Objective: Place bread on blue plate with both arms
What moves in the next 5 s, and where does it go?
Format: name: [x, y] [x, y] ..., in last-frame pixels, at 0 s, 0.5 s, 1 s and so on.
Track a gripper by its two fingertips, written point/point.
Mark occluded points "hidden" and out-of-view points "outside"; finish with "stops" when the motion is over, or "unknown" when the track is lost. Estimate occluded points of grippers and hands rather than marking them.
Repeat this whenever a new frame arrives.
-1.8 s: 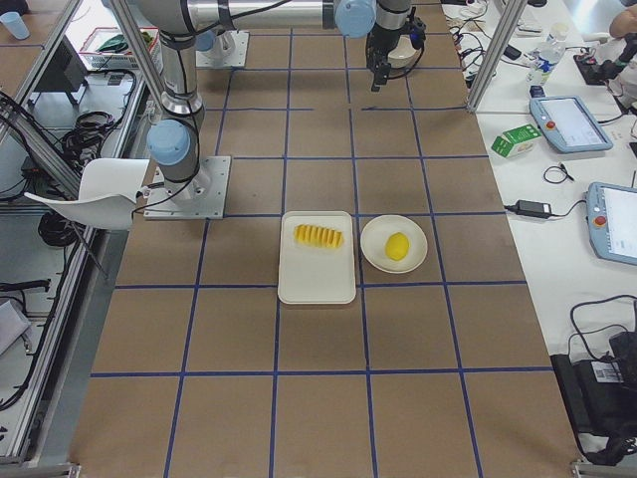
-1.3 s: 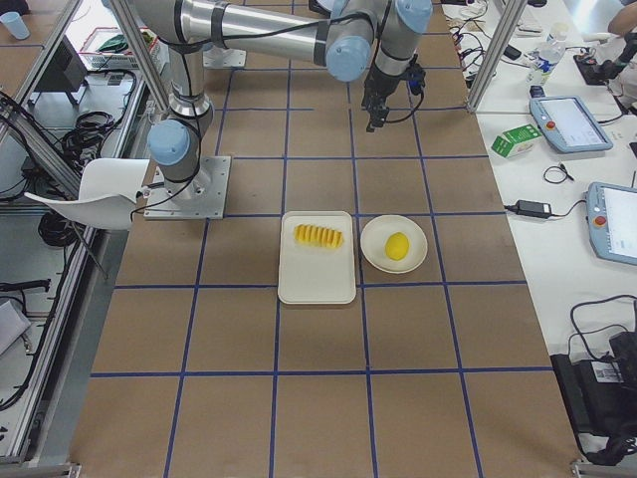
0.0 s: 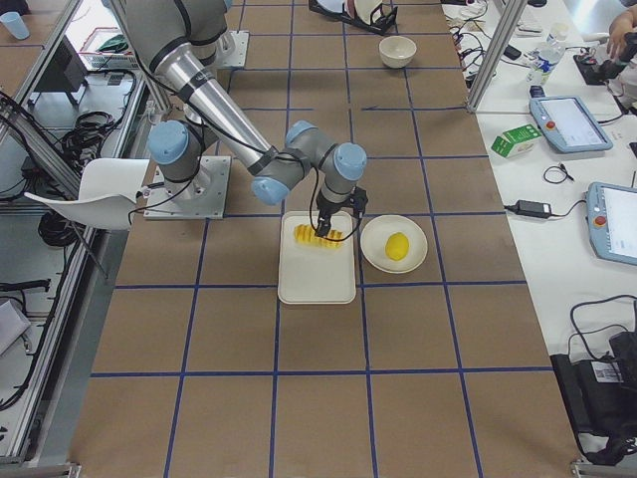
yellow ridged bread: [318, 236] [318, 236] [318, 236] [318, 236] [318, 237] [321, 231] [323, 223] [333, 201] [344, 178] [353, 155] [353, 142]
robot's right gripper: [320, 210]/[318, 235] [323, 222]/[321, 247] [323, 227]/[321, 252] [324, 227]/[322, 251] [323, 233]/[322, 246] [325, 235]/[324, 240] [327, 225]/[327, 229] [333, 211]/[334, 215] [348, 188]/[349, 191] [357, 157]/[357, 160] [358, 138]/[358, 142]

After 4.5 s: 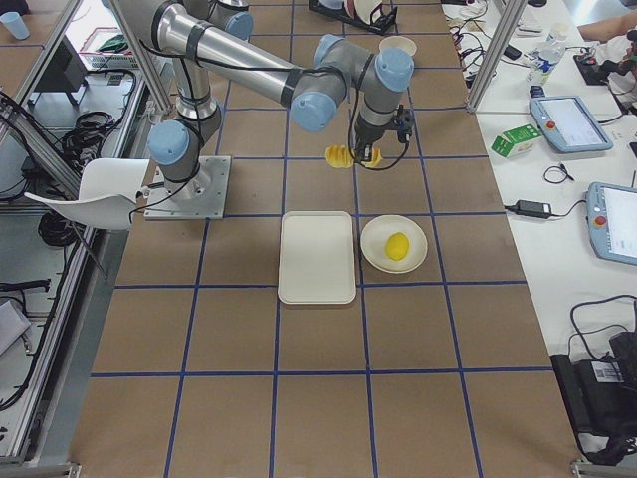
yellow ridged bread: [353, 156] [353, 143] [353, 134] [351, 133] [349, 133] [349, 130] [349, 124] [348, 113] [346, 107] [345, 101] [345, 99]
blue plate: hidden hidden hidden hidden [354, 5] [354, 49] [353, 81] [351, 98] stops
robot's left gripper: outside outside outside outside outside [358, 29]/[358, 29] [356, 65]/[356, 65] [353, 80]/[353, 80] [359, 67]/[359, 73] [357, 24]/[355, 37] [342, 5]/[340, 17]
robot's right gripper: [357, 160]/[357, 163] [358, 139]/[358, 143] [356, 134]/[356, 138] [355, 135]/[354, 138] [353, 134]/[353, 137] [353, 133]/[353, 136] [353, 127]/[353, 130] [352, 117]/[351, 120] [355, 103]/[355, 106] [353, 99]/[353, 101] [346, 99]/[345, 102]

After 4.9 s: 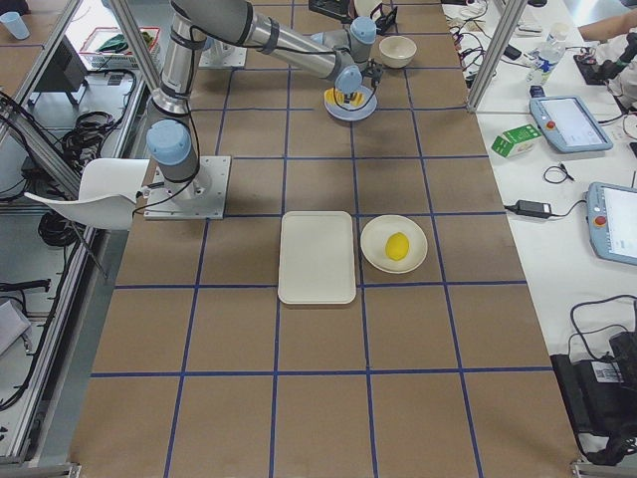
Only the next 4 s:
robot's left gripper: [346, 8]/[344, 21] outside/[336, 11] outside/[338, 7] stops
robot's right gripper: [347, 98]/[347, 100] [350, 94]/[348, 105] [355, 81]/[352, 100] [362, 82]/[361, 102] [349, 72]/[350, 92] [355, 55]/[357, 76] stops

